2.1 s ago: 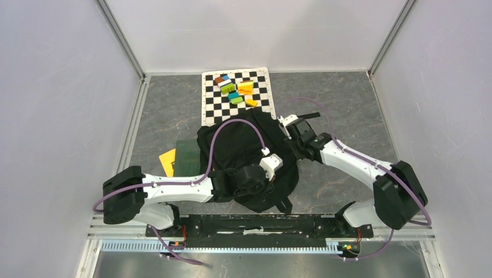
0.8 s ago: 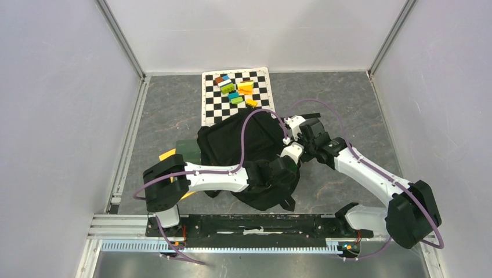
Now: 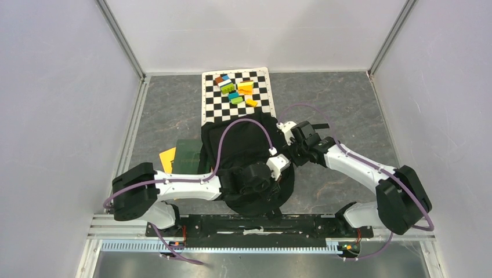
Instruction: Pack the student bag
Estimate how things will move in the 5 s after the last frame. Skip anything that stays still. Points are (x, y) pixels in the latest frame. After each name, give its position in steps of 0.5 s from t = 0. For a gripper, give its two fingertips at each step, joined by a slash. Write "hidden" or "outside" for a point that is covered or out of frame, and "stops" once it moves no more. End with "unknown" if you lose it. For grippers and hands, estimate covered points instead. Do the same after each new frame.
robot's left gripper: (279, 190)/(279, 190) (279, 192)/(279, 192) (269, 183)/(284, 197) (260, 187)/(274, 195) (261, 187)/(272, 194) (261, 187)/(271, 193) (260, 188)/(270, 193) (260, 189)/(271, 195) (263, 191)/(275, 199) (263, 180)/(277, 189) (265, 176)/(265, 176)
robot's right gripper: (295, 159)/(295, 159) (294, 160)/(294, 160) (293, 154)/(305, 149) (283, 170)/(290, 168) (283, 170)/(290, 169) (286, 170)/(291, 169) (285, 171)/(288, 171) (285, 176)/(290, 176) (280, 178)/(280, 178) (277, 165)/(277, 165) (277, 159)/(285, 159)

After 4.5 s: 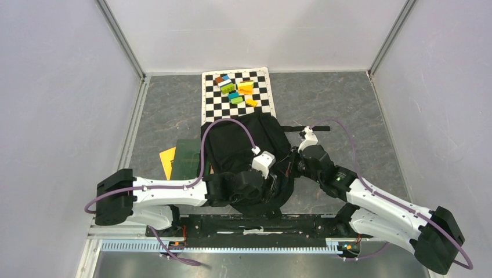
black backpack: (248, 163) (248, 163) (250, 161) (257, 152) (265, 148) (272, 150) (274, 152) stops
robot's left gripper: (264, 180)/(276, 188) (264, 174)/(264, 174) (258, 155)/(258, 155) (247, 121)/(247, 121) (243, 107)/(243, 107) (257, 110)/(257, 110) (249, 101)/(265, 108) (240, 101)/(258, 108) (207, 138)/(227, 138) (186, 154)/(206, 147) (190, 147)/(211, 144)
robot's right gripper: (277, 165)/(277, 165) (277, 158)/(287, 158) (282, 175)/(295, 174) (301, 164)/(301, 164) (316, 164)/(316, 164) (318, 163)/(318, 163) (313, 165)/(331, 165) (295, 159)/(312, 154) (263, 140)/(279, 133) (257, 138)/(272, 132) (256, 140)/(272, 132)

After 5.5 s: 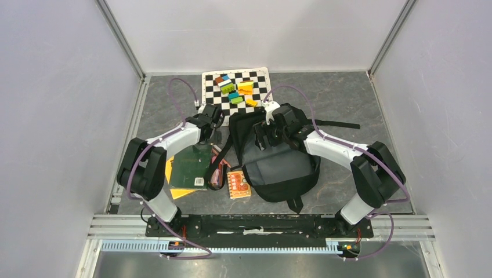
dark green book with gold cover art: (191, 164) (191, 164) (190, 164) (183, 163) (187, 164) (187, 165) (186, 167) (185, 168) (193, 165) (205, 161) (222, 180)
robot's left gripper: (192, 142)/(213, 142) (192, 146)/(212, 146) (192, 146)/(209, 147) (194, 139)/(196, 139) (190, 138)/(190, 138) (192, 139)/(192, 139) (186, 139)/(189, 138) (181, 152)/(183, 151) (178, 143)/(181, 142) (196, 133)/(199, 133) (240, 173)/(241, 175)
robot's right gripper: (257, 143)/(273, 134) (257, 144)/(273, 136) (257, 145)/(273, 138) (257, 146)/(273, 138) (258, 145)/(274, 137) (258, 144)/(273, 137) (258, 145)/(273, 137) (258, 147)/(273, 140) (260, 148)/(276, 139) (261, 143)/(276, 128) (254, 170)/(255, 150)

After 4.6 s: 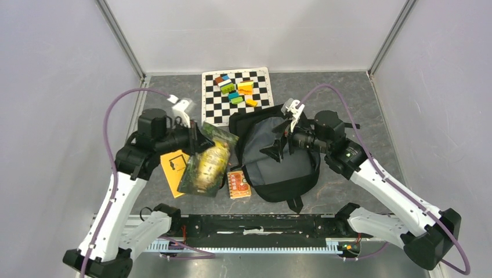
dark green book with gold cover art: (208, 160) (228, 189) (234, 188) (256, 181) (277, 174) (295, 168) (295, 161) (295, 149) (292, 139) (286, 132) (284, 136)
robot's left gripper: (213, 143)/(215, 144) (242, 174)/(243, 176) (246, 170)/(249, 178) (233, 136)/(250, 142) (240, 130)/(258, 132) (264, 138)/(264, 138) (277, 111)/(277, 111) (281, 115)/(281, 115) (281, 117)/(281, 117) (282, 118)/(282, 118) (274, 115)/(274, 115)
robot's right gripper: (261, 148)/(271, 130) (253, 180)/(250, 159) (250, 181)/(249, 180) (279, 150)/(281, 150) (303, 158)/(305, 158) (303, 168)/(305, 169) (303, 167)/(304, 168) (304, 148)/(305, 149) (297, 143)/(298, 145) (285, 133)/(286, 135) (281, 140)/(292, 153)

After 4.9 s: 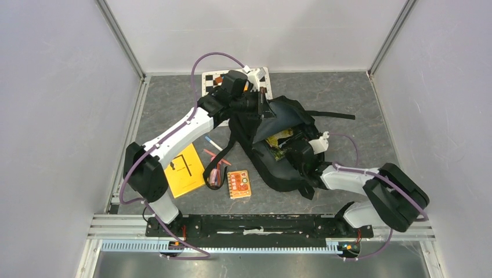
yellow book: (184, 168) (184, 168) (184, 168) (184, 168) (184, 168) (184, 168) (188, 168) (200, 167) (203, 167) (203, 166) (205, 163)
small orange spiral notepad: (239, 184) (239, 184) (239, 184) (239, 184) (239, 184) (239, 184) (241, 184) (247, 184) (248, 184) (249, 184) (253, 184)
clear tube with pink cap: (217, 172) (217, 172) (217, 172) (217, 172) (217, 172) (217, 172) (220, 172) (228, 171) (231, 170) (232, 170) (234, 167)
red pen: (218, 157) (218, 157) (218, 157) (218, 157) (218, 157) (218, 157) (220, 156) (225, 154) (228, 153) (229, 153) hidden
robot's left gripper: (275, 116)/(275, 116) (261, 119)/(261, 119) (244, 125)/(261, 124) (228, 124)/(246, 127) (175, 159)/(189, 145) (156, 174)/(167, 155) (167, 170)/(179, 154) (182, 166)/(197, 152) (183, 173)/(196, 160) (185, 171)/(195, 161) (188, 168)/(192, 164)
robot's right gripper: (280, 140)/(290, 152) (292, 147)/(308, 158) (307, 145)/(329, 148) (290, 154)/(310, 146) (252, 160)/(267, 145) (232, 173)/(246, 157) (232, 173)/(246, 157) (225, 170)/(239, 155) (210, 163)/(222, 153) (211, 156)/(221, 149) (207, 150)/(219, 145)

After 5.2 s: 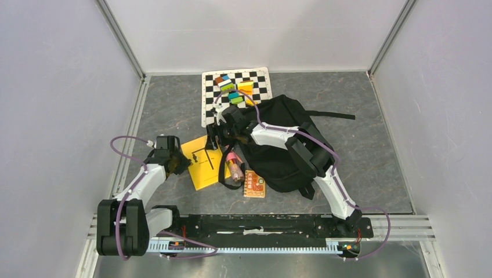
yellow book: (205, 162) (206, 160) (206, 156) (208, 152) (208, 151) (209, 150) (210, 150) (215, 153) (223, 160) (226, 154) (241, 142)
robot's left gripper: (189, 166)/(192, 164) (189, 164)/(190, 163) (190, 155)/(190, 155) (195, 149)/(195, 149) (200, 140)/(200, 140) (206, 140)/(206, 140) (208, 141)/(208, 141) (212, 142)/(212, 142) (213, 143)/(222, 141) (205, 140)/(219, 140) (205, 138)/(216, 140)
robot's right gripper: (207, 148)/(218, 143) (207, 149)/(216, 143) (206, 150)/(216, 144) (208, 149)/(219, 144) (207, 154)/(215, 148) (206, 155)/(216, 147) (216, 143)/(229, 142) (210, 127)/(225, 129) (226, 139)/(233, 139) (230, 142)/(230, 142) (259, 109)/(259, 108)

